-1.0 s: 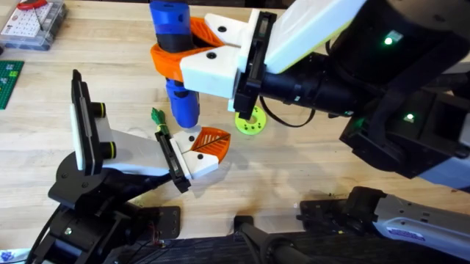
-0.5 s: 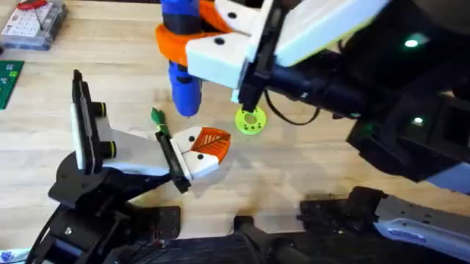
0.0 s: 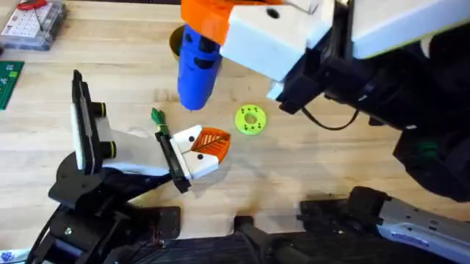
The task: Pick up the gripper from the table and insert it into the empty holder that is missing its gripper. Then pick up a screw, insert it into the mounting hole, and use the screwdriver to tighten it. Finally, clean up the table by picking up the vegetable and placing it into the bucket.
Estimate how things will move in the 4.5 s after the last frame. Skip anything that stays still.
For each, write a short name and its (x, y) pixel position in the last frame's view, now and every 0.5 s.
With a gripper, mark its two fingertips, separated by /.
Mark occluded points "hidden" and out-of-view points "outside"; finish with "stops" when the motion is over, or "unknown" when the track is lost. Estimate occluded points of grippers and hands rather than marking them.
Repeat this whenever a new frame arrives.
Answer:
blue electric screwdriver: (205, 26) (206, 32) (203, 59) (192, 73) (195, 60) (194, 63) (193, 66) (192, 69) (198, 46) (236, 18)
right gripper: (182, 3)/(190, 0) (183, 9)/(191, 0) (180, 45)/(188, 34) (167, 62)/(174, 50) (170, 46)/(178, 34) (170, 50)/(178, 38) (169, 54)/(176, 42) (168, 57)/(175, 45) (174, 29)/(183, 15) (218, 3)/(226, 0)

